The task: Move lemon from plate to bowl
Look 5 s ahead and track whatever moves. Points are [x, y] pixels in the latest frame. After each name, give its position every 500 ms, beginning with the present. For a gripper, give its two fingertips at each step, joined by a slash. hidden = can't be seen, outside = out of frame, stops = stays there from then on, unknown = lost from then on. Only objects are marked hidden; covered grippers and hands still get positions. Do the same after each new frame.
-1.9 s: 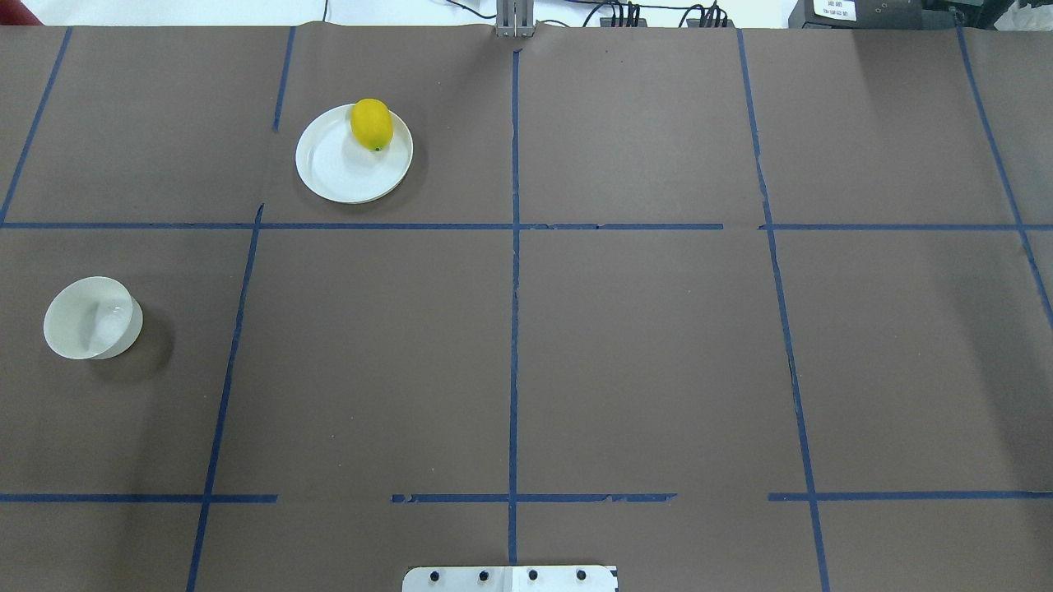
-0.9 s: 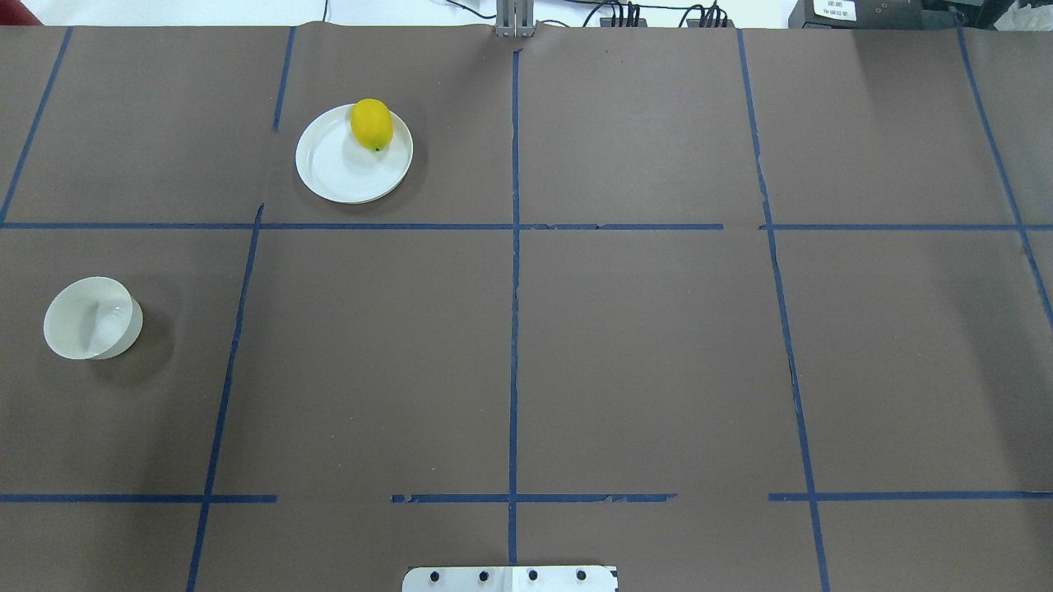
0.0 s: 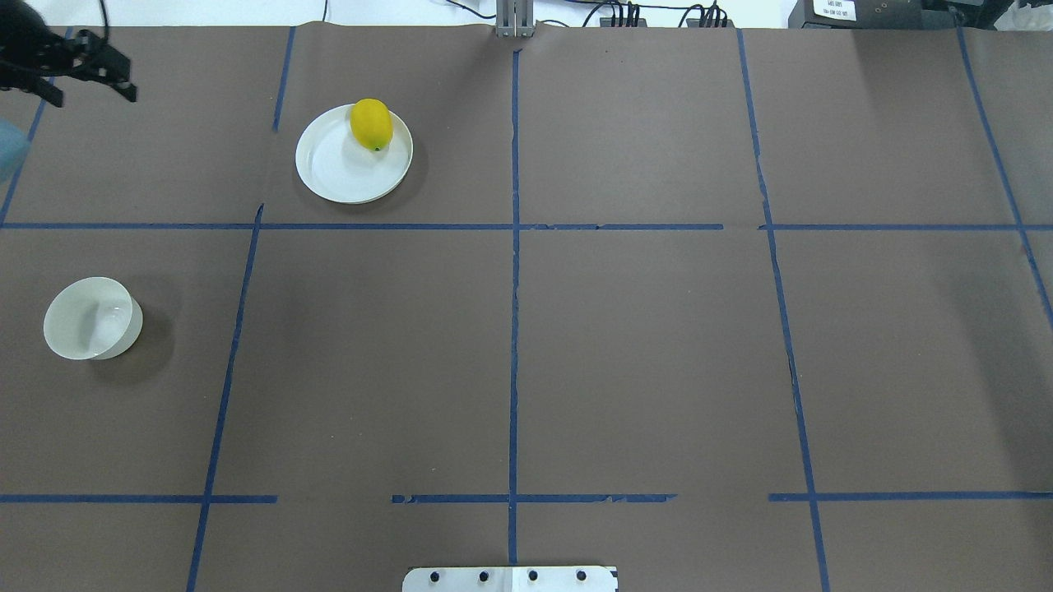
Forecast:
yellow lemon: [372, 123] [372, 123] [372, 123] [372, 123] [372, 123] [366, 121] [345, 103] [275, 97] [150, 150] [36, 242] [32, 279]
black robot gripper: [133, 97]/[59, 102] [295, 71]/[224, 81] [367, 94]/[302, 104] [397, 117]/[336, 127] [401, 126]/[344, 135] [392, 125]/[343, 133] [371, 106]/[323, 114] [303, 99]/[251, 105] [181, 155]/[125, 153] [67, 250]/[15, 244] [64, 286]/[8, 281]

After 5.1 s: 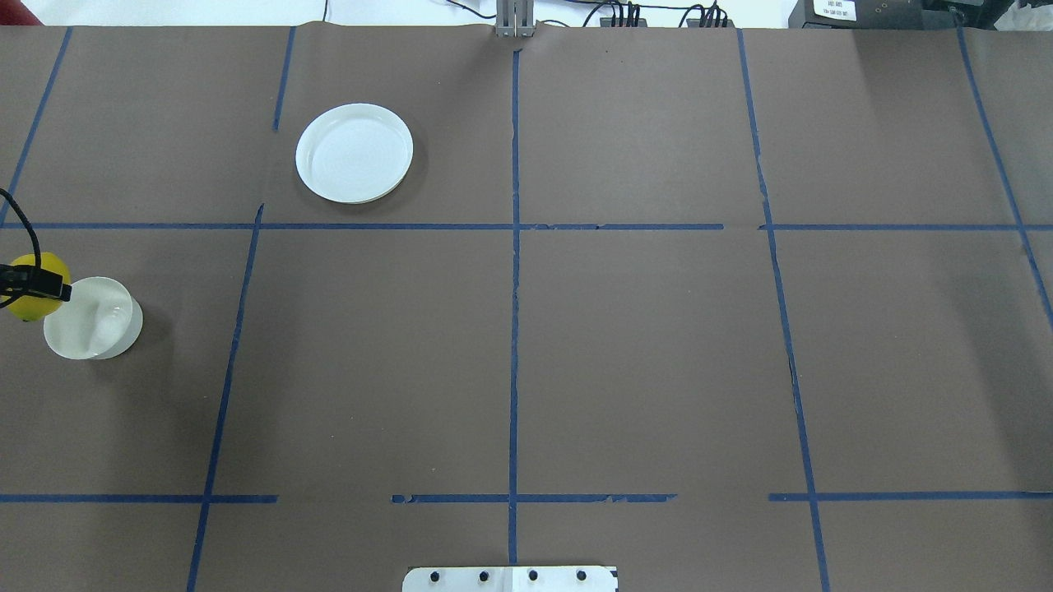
yellow lemon: [36, 286] [63, 298] [83, 306] [95, 312] stops
black robot gripper: [67, 293]/[10, 288] [94, 302]/[38, 299] [113, 308]/[58, 304] [123, 310]/[63, 304] [102, 291]/[36, 284] outside outside outside outside outside outside

